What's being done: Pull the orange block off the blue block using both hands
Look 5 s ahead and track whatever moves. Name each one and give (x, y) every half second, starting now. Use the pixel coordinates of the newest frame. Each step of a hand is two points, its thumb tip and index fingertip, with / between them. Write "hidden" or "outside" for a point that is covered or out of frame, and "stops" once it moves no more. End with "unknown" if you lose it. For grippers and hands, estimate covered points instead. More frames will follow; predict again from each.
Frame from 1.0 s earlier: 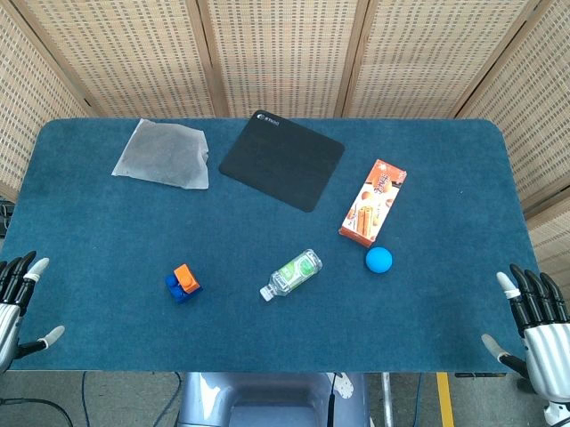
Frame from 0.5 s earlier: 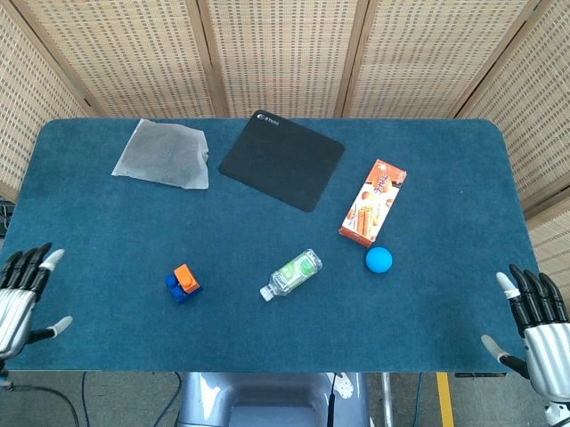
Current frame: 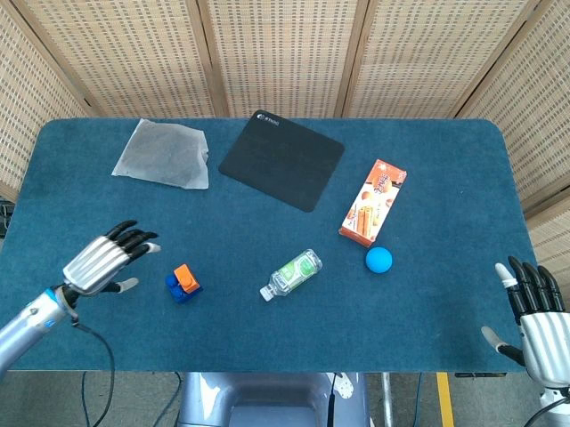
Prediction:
orange block: (186, 278) (186, 278) (192, 281) (179, 247) (176, 207) (227, 194) (261, 193) (265, 199) (254, 197) (194, 197) (184, 231)
blue block: (183, 286) (183, 286) (189, 288) (185, 258) (193, 222) (245, 209) (279, 209) (284, 216) (310, 194) (373, 211) (346, 212)
left robot hand: (136, 281)/(159, 248) (170, 288)/(197, 263) (185, 287)/(203, 268) (176, 256)/(183, 238) (175, 219)/(174, 197) (225, 207)/(224, 186) (258, 206)/(256, 186) (265, 211)/(265, 191) (249, 202)/(245, 185) (193, 204)/(190, 183) (172, 233)/(167, 174)
right robot hand: (484, 328)/(498, 264) (484, 326)/(497, 262) (485, 326)/(499, 262) (482, 325)/(496, 262) (443, 296)/(442, 233) (379, 265)/(362, 203) (308, 249)/(286, 184) (282, 238)/(273, 193) (306, 215)/(302, 173) (372, 229)/(366, 191) (372, 240)/(361, 181)

